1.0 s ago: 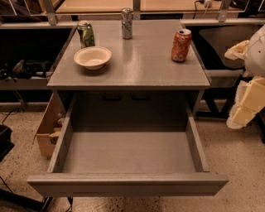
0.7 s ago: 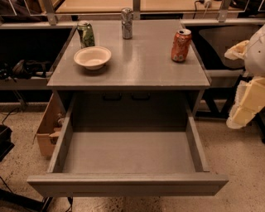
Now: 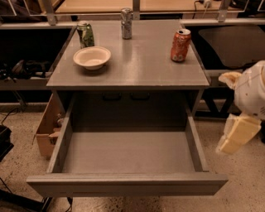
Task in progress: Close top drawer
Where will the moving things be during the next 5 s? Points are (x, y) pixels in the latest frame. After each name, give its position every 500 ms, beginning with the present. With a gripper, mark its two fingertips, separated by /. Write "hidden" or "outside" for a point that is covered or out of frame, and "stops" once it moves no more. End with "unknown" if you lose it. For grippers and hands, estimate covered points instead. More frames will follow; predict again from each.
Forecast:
gray top drawer: (128, 148) (128, 148) (128, 148) (128, 148) (128, 148) (128, 147) (129, 143) (129, 140) (129, 135) (129, 129) (129, 125)
robot gripper: (219, 78)/(218, 152) (217, 129)/(214, 178) (219, 191)/(223, 207) (208, 196)/(211, 208) (197, 202)/(199, 209) (188, 201)/(189, 207) (184, 191)/(185, 197) (181, 181)/(180, 187) (177, 172)/(176, 179) (175, 164)/(173, 170) (174, 159)/(173, 165)

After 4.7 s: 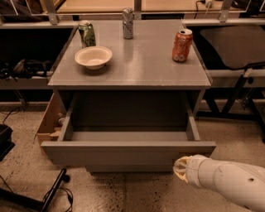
gray top drawer: (129, 128) (129, 124) (129, 120) (129, 116) (128, 113) (129, 110) (129, 108) (129, 108) (129, 106) stops
robot gripper: (175, 164)/(173, 169) (174, 156)/(172, 162) (171, 149)/(170, 154) (168, 141)/(167, 145) (166, 135)/(165, 139) (166, 131)/(165, 134) (166, 129)/(164, 133) (166, 126)/(163, 139) (170, 118)/(163, 150) (173, 114)/(166, 152) (175, 120)/(171, 145)

